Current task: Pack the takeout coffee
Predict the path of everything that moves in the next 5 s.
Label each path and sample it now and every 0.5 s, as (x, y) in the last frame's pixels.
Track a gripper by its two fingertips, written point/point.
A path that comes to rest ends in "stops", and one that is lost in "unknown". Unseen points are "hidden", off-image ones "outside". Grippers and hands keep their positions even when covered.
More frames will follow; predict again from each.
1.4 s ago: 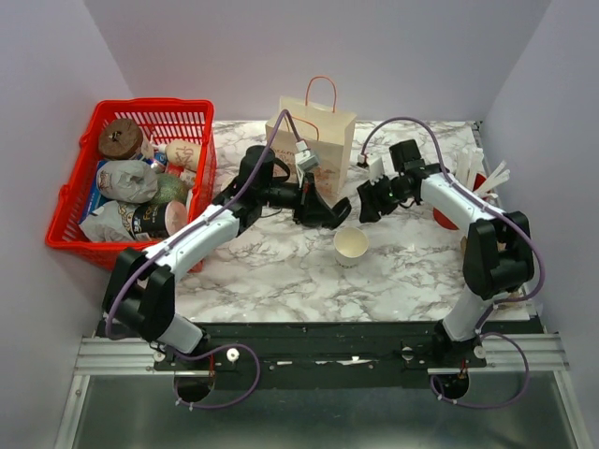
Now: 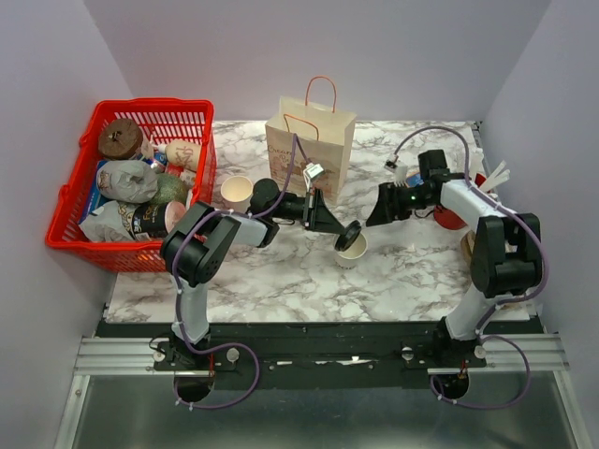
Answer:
black cup lid: (348, 236) (349, 237) (349, 238) (348, 239) (350, 239) (352, 239) (354, 239) (353, 244) (351, 249) (352, 251) (354, 253)
robot's right gripper: (366, 224)/(377, 221) (364, 228)/(370, 217) (357, 235)/(361, 221) (352, 234)/(358, 222) (351, 233)/(359, 221) (350, 236)/(359, 224) (349, 238)/(357, 224) (349, 244)/(356, 229) (347, 252)/(353, 233) (350, 255)/(355, 234) (351, 258)/(357, 233)

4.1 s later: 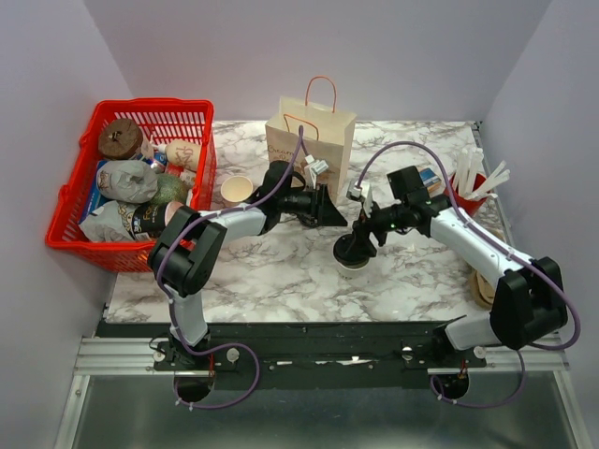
robot's left gripper: (344, 221)/(348, 223) (342, 228)/(346, 230) (346, 234)/(350, 236) (346, 236)/(350, 239) (345, 236)/(349, 239) (347, 234)/(350, 237) (341, 223)/(346, 227) (341, 228)/(346, 233) (344, 231)/(348, 236) (345, 233)/(350, 237) (346, 228)/(351, 233)
robot's right gripper: (347, 253)/(353, 234) (350, 255)/(355, 234) (351, 259)/(357, 233) (350, 259)/(357, 234) (350, 252)/(359, 228) (358, 254)/(370, 231) (368, 272)/(378, 244) (369, 279)/(376, 250) (365, 273)/(373, 246) (365, 273)/(373, 246) (373, 282)/(380, 254)

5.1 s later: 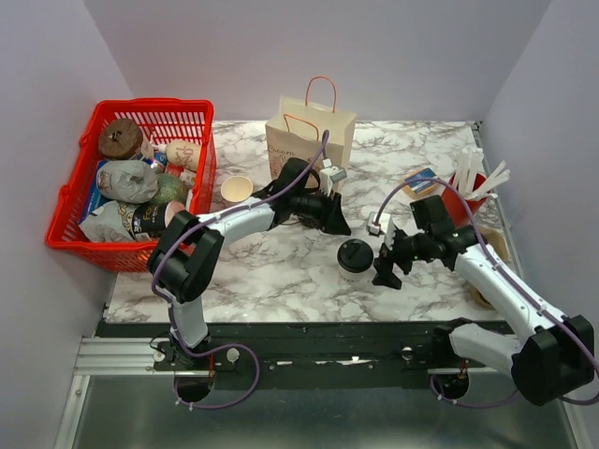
robot's left gripper: (345, 227)/(351, 232) (334, 219)/(341, 223) (342, 233)/(349, 238) (346, 238)/(352, 243) (345, 243)/(351, 246) (347, 242)/(352, 244) (346, 239)/(351, 241) (345, 244)/(350, 245) (346, 244)/(350, 246) (345, 235)/(350, 237) (338, 238)/(344, 240)
robot's right gripper: (373, 281)/(380, 253) (361, 249)/(371, 232) (359, 247)/(370, 234) (362, 259)/(373, 247) (361, 261)/(372, 250) (361, 261)/(366, 256) (361, 251)/(362, 255) (362, 254)/(364, 257) (360, 252)/(364, 256) (361, 245)/(365, 243) (361, 242)/(365, 241)

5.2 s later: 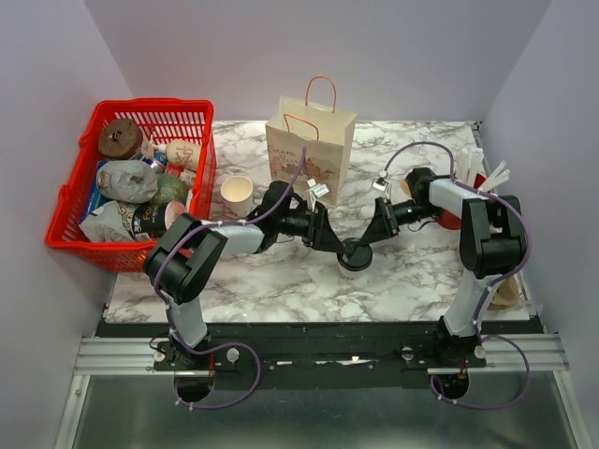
robot's left gripper: (340, 247)/(346, 250) (345, 250)/(351, 253) (347, 248)/(352, 250) (347, 246)/(352, 249) (343, 230)/(348, 239) (344, 231)/(342, 252) (353, 241)/(349, 262) stops
robot's right gripper: (360, 241)/(364, 242) (359, 246)/(362, 250) (360, 245)/(361, 254) (363, 245)/(366, 247) (373, 240)/(378, 220) (370, 268)/(369, 236) (367, 266)/(367, 235) (366, 266)/(365, 238) stops

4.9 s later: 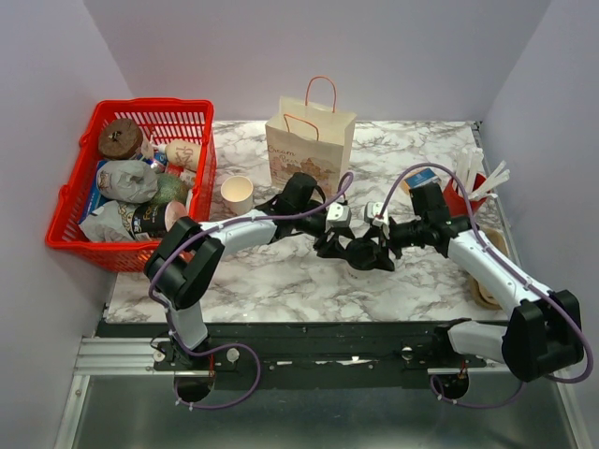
white paper cup: (362, 259) (362, 259) (362, 259) (362, 259) (362, 259) (363, 259) (366, 261) (366, 263) (367, 264) (361, 262) (341, 260)
black cup lid: (363, 254) (363, 254) (363, 254) (363, 254) (364, 254) (365, 254) (370, 254) (368, 257) (368, 259) (362, 257) (342, 254)
robot's left gripper: (356, 240)/(352, 259) (356, 242)/(352, 260) (357, 243)/(352, 261) (358, 243)/(353, 261) (358, 242)/(354, 261) (353, 241)/(351, 264) (343, 197)/(346, 219) (329, 199)/(334, 221) (315, 205)/(321, 227) (296, 198)/(305, 220) (282, 190)/(292, 214)
robot's right gripper: (362, 266)/(363, 241) (363, 267)/(364, 242) (363, 267)/(363, 242) (363, 266)/(363, 242) (362, 267)/(364, 242) (363, 269)/(367, 238) (368, 269)/(372, 239) (373, 269)/(375, 238) (393, 274)/(396, 245) (382, 268)/(378, 240) (358, 279)/(349, 255)

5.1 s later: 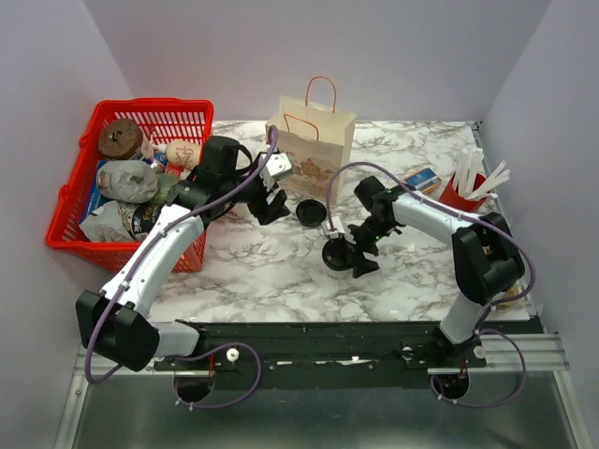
white paper cup: (338, 259) (312, 255) (291, 256) (275, 263) (268, 258) (271, 256) (289, 232) (299, 226) stops
black cup lid: (339, 254) (312, 252) (283, 257) (255, 266) (248, 261) (250, 259) (269, 232) (281, 224) stops
robot's left gripper: (279, 187)/(290, 212) (265, 177)/(278, 202) (258, 177)/(273, 201) (243, 193)/(260, 214) (229, 181)/(251, 199) (221, 182)/(245, 200) (235, 196)/(251, 227) (271, 205)/(277, 240) (278, 206)/(284, 240) stops
robot's right gripper: (353, 277)/(344, 254) (335, 268)/(325, 247) (305, 275)/(296, 254) (308, 279)/(299, 253) (269, 272)/(261, 244) (270, 270)/(264, 246) (290, 238)/(286, 213) (301, 245)/(295, 218) stops

